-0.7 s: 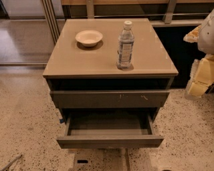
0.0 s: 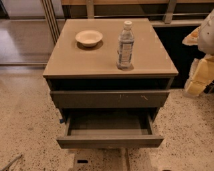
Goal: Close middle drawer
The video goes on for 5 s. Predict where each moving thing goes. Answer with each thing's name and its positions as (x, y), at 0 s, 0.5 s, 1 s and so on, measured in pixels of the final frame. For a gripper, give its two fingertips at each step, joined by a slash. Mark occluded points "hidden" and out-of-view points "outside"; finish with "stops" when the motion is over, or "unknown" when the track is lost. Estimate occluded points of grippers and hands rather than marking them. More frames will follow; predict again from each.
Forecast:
robot gripper: (182, 42)/(185, 43) (171, 73)/(173, 75) (161, 104)/(162, 106) (153, 124)/(154, 127) (153, 130)/(154, 133) (152, 139)/(153, 142) (148, 149)/(149, 152) (146, 152)/(147, 154) (145, 151)/(146, 154) (145, 149)/(145, 152) (142, 146)/(142, 148)

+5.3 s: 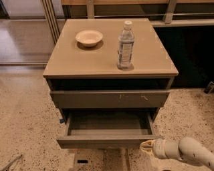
grey drawer: (110, 130) (110, 128) (110, 127) (110, 124) (110, 121) (110, 118) (110, 115) (110, 113) stops
robot gripper: (140, 145)/(140, 147) (139, 143)/(138, 145) (137, 140)/(136, 142) (136, 137)/(135, 139) (136, 133)/(135, 135) (137, 129)/(136, 131) (138, 125)/(137, 127) (139, 122)/(137, 124) (139, 122)/(137, 124) (139, 123)/(138, 125) (140, 126)/(140, 128)

